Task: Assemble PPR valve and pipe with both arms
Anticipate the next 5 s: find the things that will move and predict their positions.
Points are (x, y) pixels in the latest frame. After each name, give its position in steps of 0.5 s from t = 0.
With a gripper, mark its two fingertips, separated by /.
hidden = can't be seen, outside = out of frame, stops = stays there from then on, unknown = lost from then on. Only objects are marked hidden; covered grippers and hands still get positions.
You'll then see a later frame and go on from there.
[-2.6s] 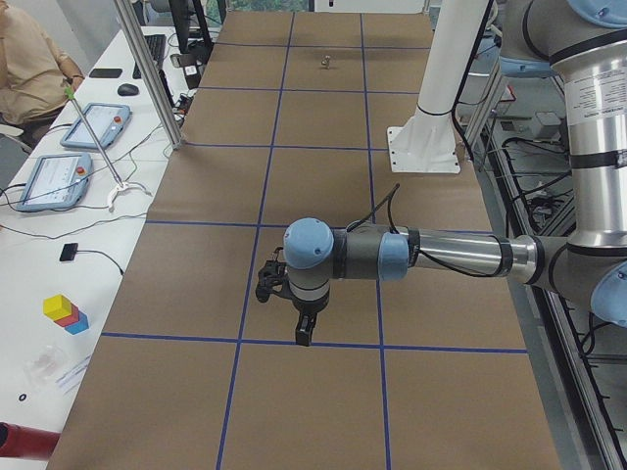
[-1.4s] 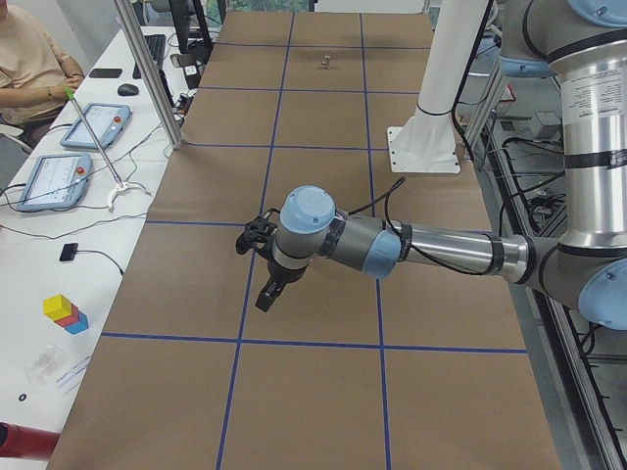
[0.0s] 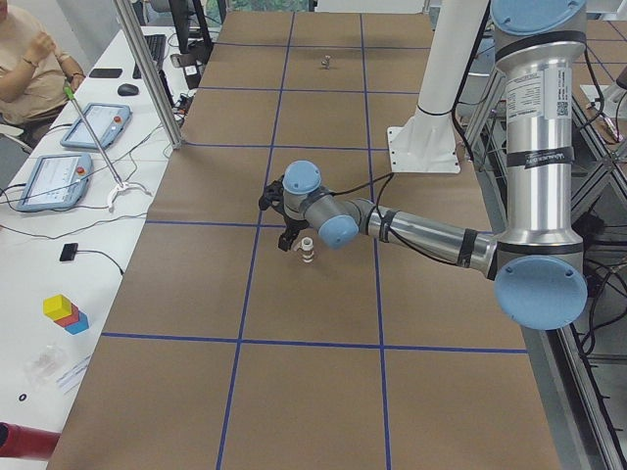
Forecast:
white PPR valve: (307, 250) (307, 250) (307, 250) (305, 245) (303, 236) (302, 204) (302, 169) (302, 134) (302, 132) (302, 135) (303, 138)
robot's left gripper: (287, 247)/(303, 225) (295, 250)/(311, 230) (297, 256)/(312, 238) (297, 254)/(305, 245) (294, 240)/(302, 231) (286, 192)/(292, 183) (296, 144)/(300, 136) (296, 132)/(299, 125) (297, 137)/(300, 130) stops

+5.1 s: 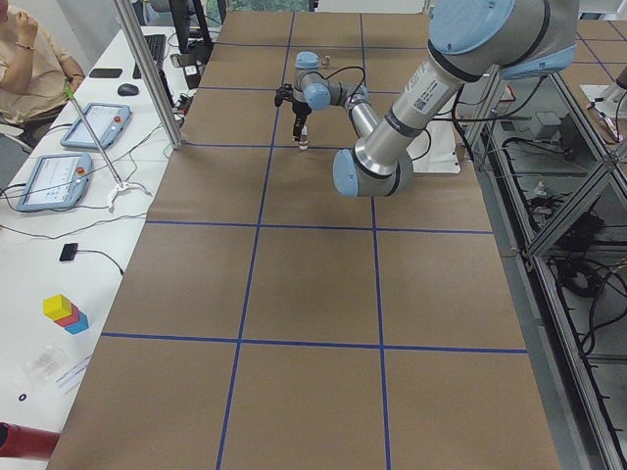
small metal pipe fitting: (325, 62) (325, 62) (325, 62) (325, 62) (325, 62) (325, 62) (325, 62) (325, 62) (325, 61) (316, 63) (304, 66)
robot's left gripper: (297, 142)/(301, 131) (295, 134)/(302, 120) (285, 147)/(298, 133) (251, 191)/(274, 178) (249, 251)/(271, 231) (250, 258)/(271, 236) (250, 257)/(271, 236) (250, 257)/(271, 236) (250, 258)/(271, 236) (257, 268)/(274, 243) (264, 290)/(281, 261)
robot's right gripper: (317, 10)/(314, 2) (317, 10)/(314, 2) (315, 11)/(313, 4) (313, 19)/(313, 13) (318, 40)/(316, 33) (327, 57)/(322, 50) (328, 64)/(324, 56) (329, 66)/(326, 62) (328, 66)/(327, 63) (319, 66)/(318, 64) (305, 68)/(305, 65)

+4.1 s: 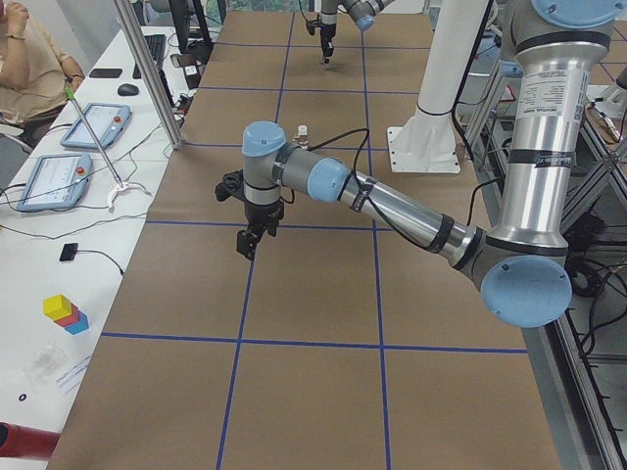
small metal pipe fitting: (325, 61) (313, 64) (302, 68) (299, 87) (297, 106) (296, 119) (299, 122) stops
robot's left gripper: (250, 259)/(271, 237) (260, 275)/(277, 248) (264, 292)/(281, 263) (265, 296)/(281, 267) stops
robot's right gripper: (328, 66)/(326, 63) (316, 66)/(315, 64) (304, 71)/(304, 68) (297, 94)/(299, 91) (291, 114)/(294, 111) (296, 122)/(299, 119) stops

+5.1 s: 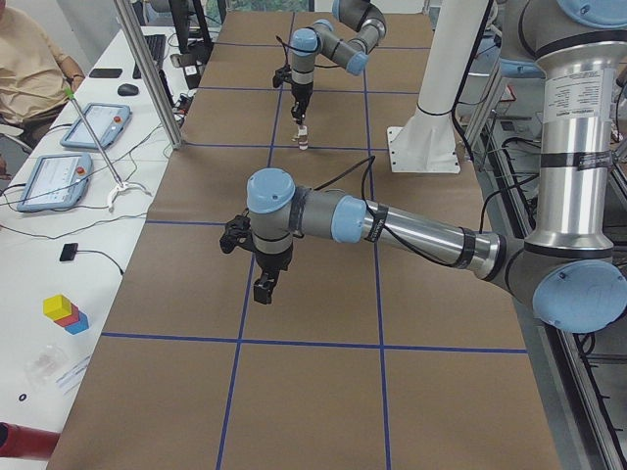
robot's left gripper: (267, 301)/(282, 271) (267, 301)/(283, 271) (267, 301)/(283, 271) (269, 303)/(285, 273) (270, 304)/(285, 274) (270, 304)/(286, 274) (270, 305)/(286, 274) (271, 305)/(286, 275) (272, 310)/(287, 279) (277, 322)/(290, 290) (278, 323)/(291, 290)
robot's right gripper: (300, 126)/(302, 122) (300, 126)/(303, 122) (301, 126)/(303, 122) (302, 127)/(304, 123) (302, 127)/(304, 123) (302, 127)/(305, 123) (300, 129)/(307, 118) (299, 125)/(307, 112) (290, 97)/(296, 85) (292, 66)/(293, 53) (303, 38)/(300, 27)

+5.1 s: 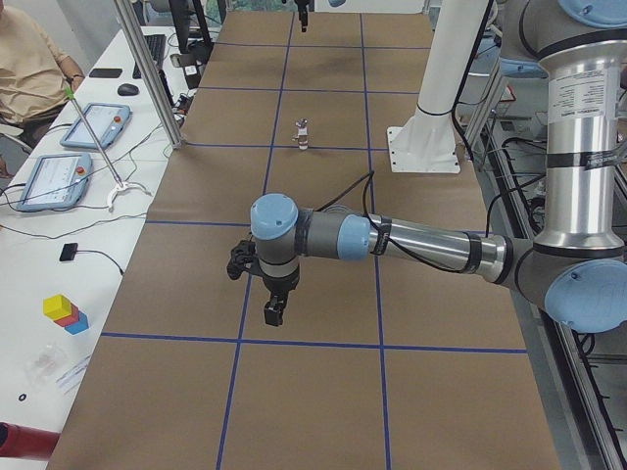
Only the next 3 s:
robot's right gripper: (305, 35)/(303, 24) (324, 24)/(323, 14) (328, 21)/(328, 11) stops

